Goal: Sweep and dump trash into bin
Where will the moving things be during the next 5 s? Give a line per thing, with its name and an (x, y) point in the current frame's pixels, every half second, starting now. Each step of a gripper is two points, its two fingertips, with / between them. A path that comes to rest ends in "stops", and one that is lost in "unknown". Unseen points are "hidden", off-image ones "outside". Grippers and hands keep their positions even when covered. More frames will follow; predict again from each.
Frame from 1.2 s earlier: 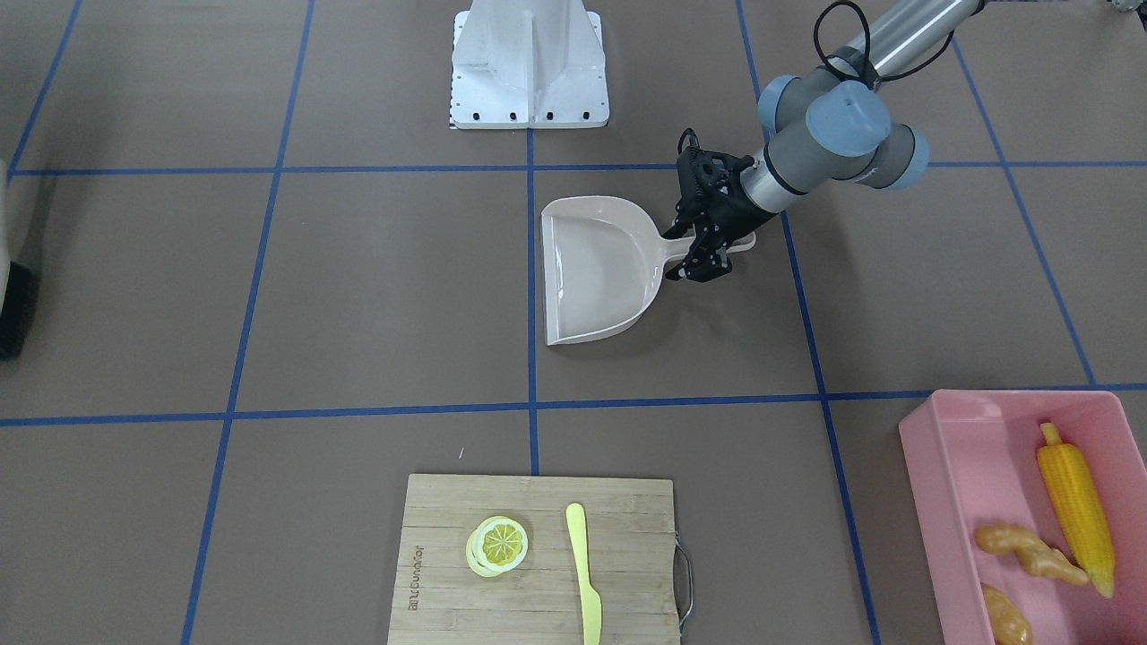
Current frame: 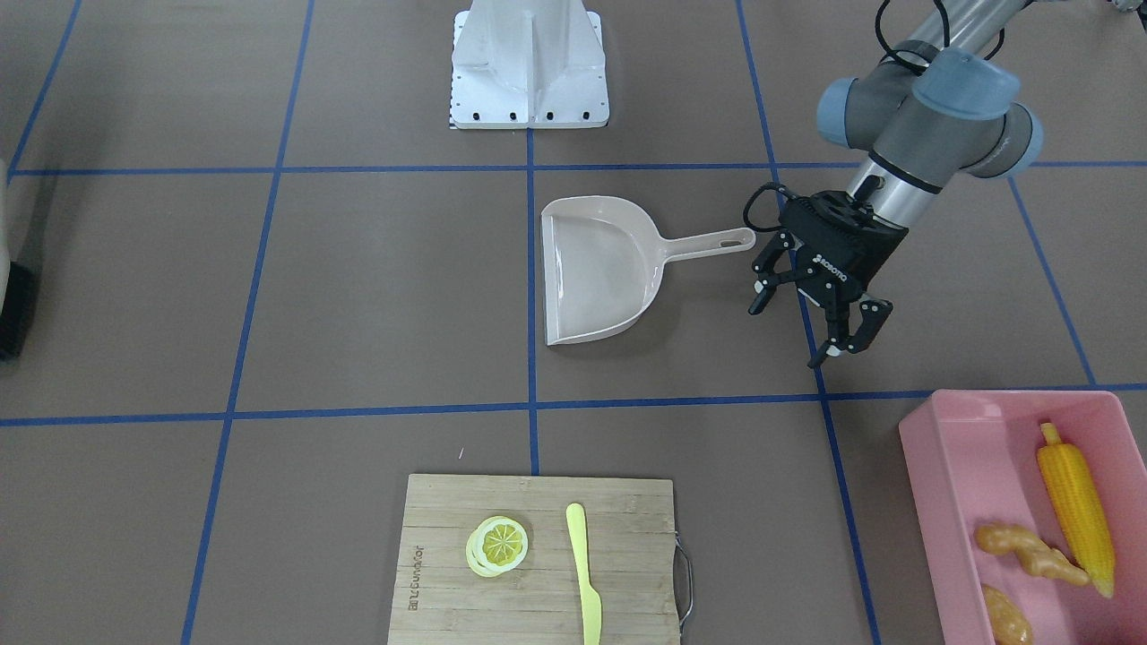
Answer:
robot's left gripper: (809, 363)/(755, 315) (941, 402)/(861, 369) (1063, 384)/(976, 366) outside/(1090, 307) outside/(1132, 248) outside/(1131, 228) outside/(1142, 200) outside outside stops

